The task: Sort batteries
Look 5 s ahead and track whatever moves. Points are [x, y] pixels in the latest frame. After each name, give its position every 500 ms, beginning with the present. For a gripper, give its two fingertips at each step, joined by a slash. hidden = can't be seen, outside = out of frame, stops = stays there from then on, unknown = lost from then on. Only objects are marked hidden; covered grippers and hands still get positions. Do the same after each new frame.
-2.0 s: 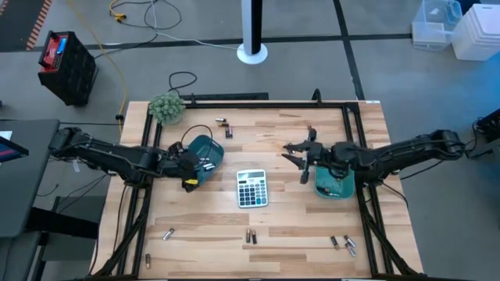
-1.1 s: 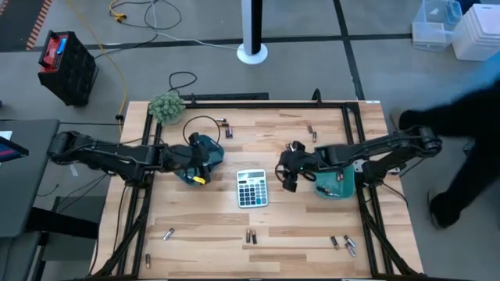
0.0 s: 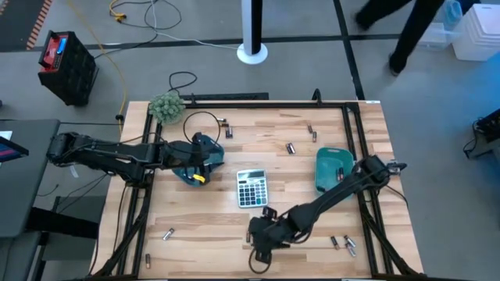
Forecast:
black and copper battery: hidden [254, 237] [254, 237] hidden hidden hidden hidden hidden [262, 211] [266, 186] [289, 173]
robot's right gripper: [252, 246]/[255, 231] [255, 241]/[262, 228] [252, 241]/[259, 228] [256, 237]/[263, 225] [261, 231]/[263, 223] [263, 227]/[264, 225] [265, 226]/[265, 224] [265, 223]/[265, 222] [264, 213]/[264, 212] [265, 187]/[265, 186] [291, 173]/[292, 172]

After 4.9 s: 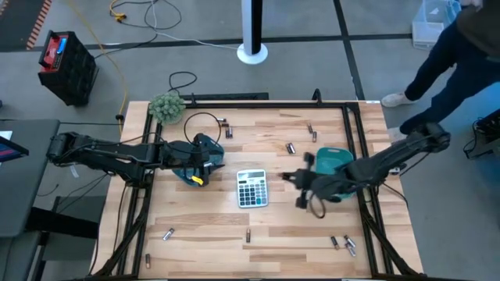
black and copper battery: [284, 176] [312, 162] [318, 159] [327, 161] [327, 167] [326, 169] [325, 169] [325, 169] [325, 169] [325, 169] hidden
robot's left gripper: [224, 153]/[225, 164] [224, 153]/[225, 165] [224, 145]/[226, 156] [223, 133]/[226, 144] [223, 124]/[226, 134] [223, 123]/[227, 133] [224, 126]/[227, 137] [226, 137]/[225, 148] [226, 137]/[225, 148] [225, 136]/[226, 147] [227, 188]/[221, 199]
robot's right gripper: [283, 176]/[284, 175] [311, 164]/[312, 163] [318, 161]/[318, 160] [327, 162]/[328, 161] [332, 164]/[335, 161] [324, 167]/[329, 161] [292, 178]/[295, 169] [279, 184]/[282, 175] [270, 191]/[273, 182] [261, 201]/[263, 191] [270, 181]/[273, 170]

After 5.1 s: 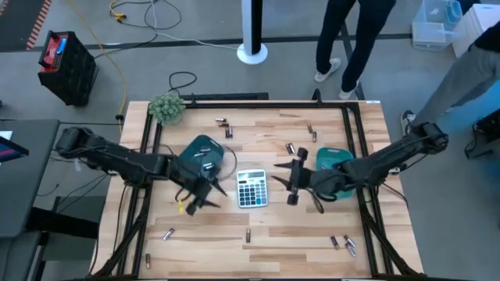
black and copper battery: [248, 235] [248, 235] [248, 235] [248, 235] [249, 236] [260, 228] [287, 207] [311, 175] [327, 171] [329, 170] [330, 168]
robot's left gripper: [228, 196]/[221, 207] [242, 216]/[233, 224] [252, 225]/[244, 231] [252, 233]/[244, 238] [251, 238]/[246, 240] [257, 232]/[255, 233] [288, 206]/[286, 208] [311, 173]/[310, 175] [327, 171]/[327, 173] [331, 168]/[330, 170] [334, 167]/[333, 169]
robot's right gripper: [273, 176]/[275, 165] [288, 159]/[291, 147] [311, 143]/[315, 131] [314, 145]/[318, 133] [314, 145]/[318, 133] [315, 144]/[318, 132] [317, 140]/[321, 128] [316, 139]/[320, 126] [322, 140]/[326, 127] stops

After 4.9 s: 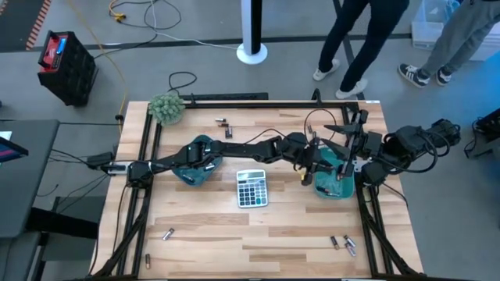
black and copper battery: [330, 168] [330, 168] [328, 169] [327, 170] [327, 170] [323, 183] [328, 189] [331, 190] stops
robot's left gripper: [333, 167]/[333, 169] [333, 167]/[332, 169] [328, 167]/[328, 169] [327, 167]/[327, 169] [327, 167]/[327, 170] [327, 165]/[327, 172] [325, 155]/[325, 161] [325, 152]/[325, 152] [317, 132]/[317, 132] [249, 121]/[249, 121] [214, 126]/[214, 126]
robot's right gripper: [323, 139]/[327, 126] [323, 138]/[327, 126] [323, 138]/[327, 125] [324, 137]/[328, 124] [324, 137]/[328, 124] [324, 137]/[328, 124] [327, 137]/[331, 124] [326, 138]/[330, 125] [332, 136]/[336, 124] [326, 131]/[331, 120] [298, 139]/[304, 130]

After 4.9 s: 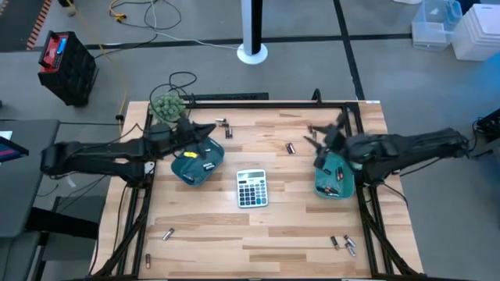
robot's right gripper: [305, 135]/[310, 126] [287, 133]/[293, 125] [297, 126]/[304, 121] [304, 127]/[312, 122] [307, 126]/[316, 121] [305, 130]/[312, 125] [304, 131]/[305, 130] [298, 130]/[298, 130] [289, 133]/[289, 133] [318, 164]/[318, 163] [331, 173]/[332, 172]

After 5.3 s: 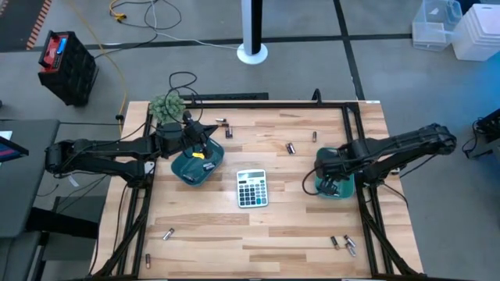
robot's left gripper: [219, 125]/[219, 125] [219, 125]/[219, 125] [219, 126]/[219, 126] [219, 132]/[220, 134] [215, 150]/[217, 154] [197, 181]/[198, 185] [175, 215]/[182, 222] [165, 234]/[173, 240] [163, 232]/[172, 237] [165, 232]/[172, 236] [171, 232]/[173, 233]
robot's right gripper: [330, 173]/[330, 173] [334, 168]/[339, 162] [307, 166]/[313, 155] [284, 157]/[286, 145] [281, 147]/[284, 135] [280, 141]/[283, 129] [281, 132]/[285, 121] [282, 128]/[285, 116] stops

